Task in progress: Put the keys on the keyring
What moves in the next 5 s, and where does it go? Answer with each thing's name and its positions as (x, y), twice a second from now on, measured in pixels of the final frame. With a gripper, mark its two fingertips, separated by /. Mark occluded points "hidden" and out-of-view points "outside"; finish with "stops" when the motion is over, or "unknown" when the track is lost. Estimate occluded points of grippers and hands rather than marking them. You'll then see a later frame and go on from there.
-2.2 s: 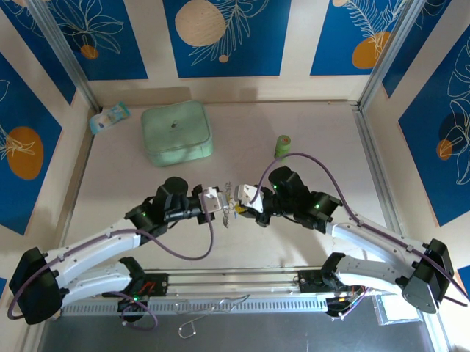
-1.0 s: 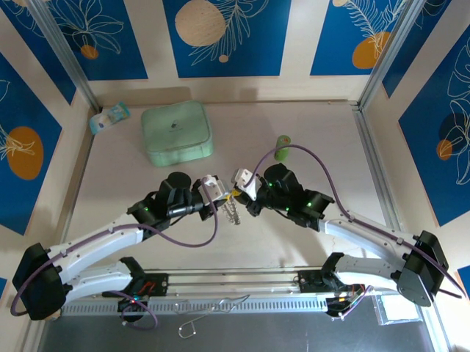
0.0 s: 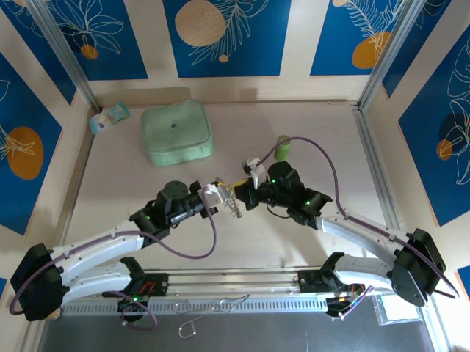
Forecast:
metal keyring disc with small rings: (228, 198) (230, 196) (230, 196) (233, 200) (233, 200) (232, 198) (231, 197) (233, 203) (236, 207) stops
key with blue tag: (232, 191) (235, 193) (236, 195) (236, 193) (236, 193) (236, 193) (236, 192) (238, 197) (240, 201) stops
robot's left gripper: (226, 187)/(226, 188) (227, 186)/(227, 186) (227, 185)/(227, 186) (229, 186)/(229, 187) (229, 186)/(229, 186) (229, 186)/(229, 186) (230, 184)/(230, 184) (232, 187)/(232, 187) (235, 193)/(235, 194) (235, 194)/(235, 194) (231, 186)/(233, 193)
robot's right gripper: (234, 186)/(234, 186) (236, 187)/(241, 184) (247, 183)/(251, 176) (240, 182)/(244, 176) (237, 185)/(240, 182) (237, 186)/(237, 186) (235, 185)/(236, 184) (244, 184)/(246, 176) (242, 196)/(242, 187) (238, 195)/(238, 195) (239, 194)/(239, 193)

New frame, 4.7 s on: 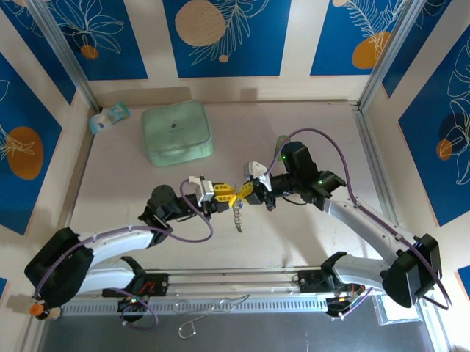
robot's left gripper: (234, 190)/(235, 195) (231, 191)/(232, 197) (232, 200)/(232, 201) (230, 200)/(231, 200) (228, 190)/(228, 190) (229, 191)/(229, 191) (229, 188)/(229, 188) (232, 191)/(232, 192) (235, 196)/(235, 196) (234, 191)/(236, 197) (234, 196)/(234, 198)
robot's right gripper: (239, 196)/(239, 195) (238, 194)/(238, 194) (236, 200)/(236, 199) (242, 205)/(243, 194) (237, 199)/(240, 193) (236, 191)/(236, 190) (236, 190)/(236, 190) (243, 191)/(246, 182) (239, 195)/(239, 190) (239, 194)/(239, 193) (236, 197)/(236, 196)

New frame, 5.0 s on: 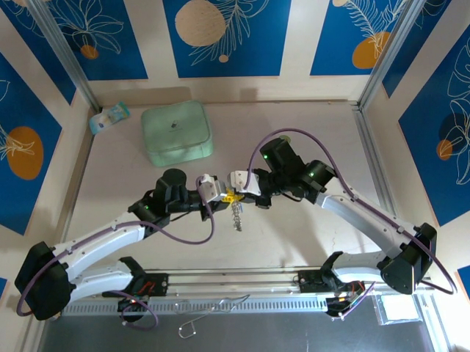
robot's right gripper: (236, 197)/(236, 196) (245, 194)/(247, 183) (242, 208)/(243, 198) (243, 206)/(246, 195) (239, 206)/(242, 196) (241, 199)/(241, 198) (241, 207)/(243, 198) (246, 201)/(248, 192) (241, 199)/(242, 192) (239, 202)/(239, 199) (241, 198)/(241, 198)

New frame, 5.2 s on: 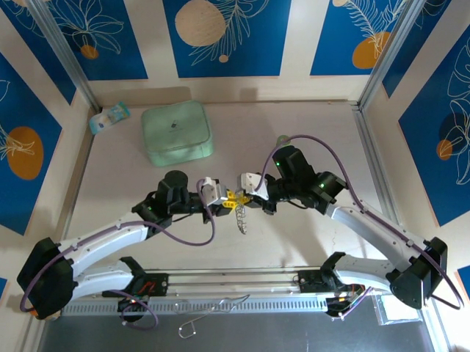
robot's right gripper: (241, 200)/(241, 199) (240, 204)/(240, 203) (246, 204)/(247, 194) (244, 210)/(245, 201) (245, 204)/(245, 203) (247, 205)/(249, 196) (241, 204)/(242, 198) (243, 203)/(243, 202) (243, 205)/(243, 204) (250, 209)/(252, 197) (247, 207)/(248, 202)

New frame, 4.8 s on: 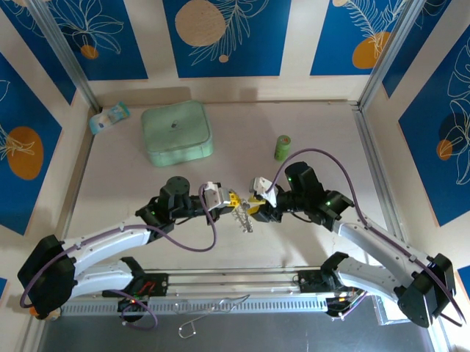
robot's right gripper: (248, 211)/(250, 201) (247, 205)/(247, 204) (252, 206)/(254, 197) (246, 204)/(247, 197) (246, 202)/(246, 201) (243, 199)/(243, 198) (243, 201)/(244, 192) (245, 208)/(247, 196) (245, 200)/(245, 199) (241, 202)/(241, 202) (248, 196)/(248, 195)

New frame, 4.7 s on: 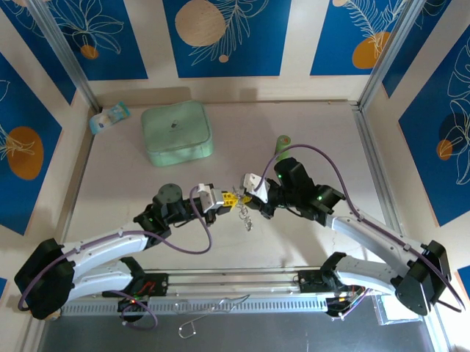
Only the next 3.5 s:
metal keyring disc with small rings: (242, 209) (228, 214) (214, 219) (202, 221) (217, 218) stops
key with green tag: hidden hidden (208, 213) (200, 215) (222, 211) (227, 208) stops
robot's left gripper: (237, 199)/(237, 200) (234, 190)/(239, 206) (161, 163)/(188, 175) (151, 164)/(179, 168) (143, 167)/(170, 168) (127, 170)/(157, 170) (129, 176)/(156, 175) (134, 173)/(160, 172)
robot's right gripper: (244, 199)/(244, 198) (248, 195)/(248, 194) (220, 202)/(220, 201) (220, 205)/(220, 204) (253, 216)/(252, 206) (283, 173)/(295, 164) (298, 171)/(315, 169) (298, 164)/(316, 163)

